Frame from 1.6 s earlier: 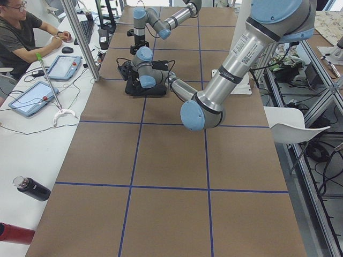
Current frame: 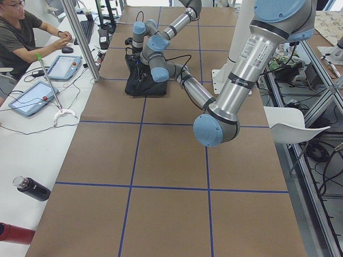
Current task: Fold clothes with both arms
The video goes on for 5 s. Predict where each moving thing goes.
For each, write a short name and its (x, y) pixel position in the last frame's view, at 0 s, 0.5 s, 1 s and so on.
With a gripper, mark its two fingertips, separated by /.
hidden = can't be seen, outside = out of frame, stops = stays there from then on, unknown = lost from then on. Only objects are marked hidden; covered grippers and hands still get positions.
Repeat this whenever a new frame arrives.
robot's left gripper: (138, 80)/(134, 67) (139, 81)/(135, 68) (141, 90)/(139, 77) (142, 107)/(144, 93) (143, 132)/(150, 118) (142, 152)/(152, 139) (152, 167)/(160, 151) (152, 166)/(160, 149) stops
robot's right gripper: (137, 65)/(137, 65) (131, 55)/(131, 55) (141, 38)/(141, 38) (154, 23)/(155, 23) (166, 14)/(167, 11) (172, 8)/(170, 4) stops

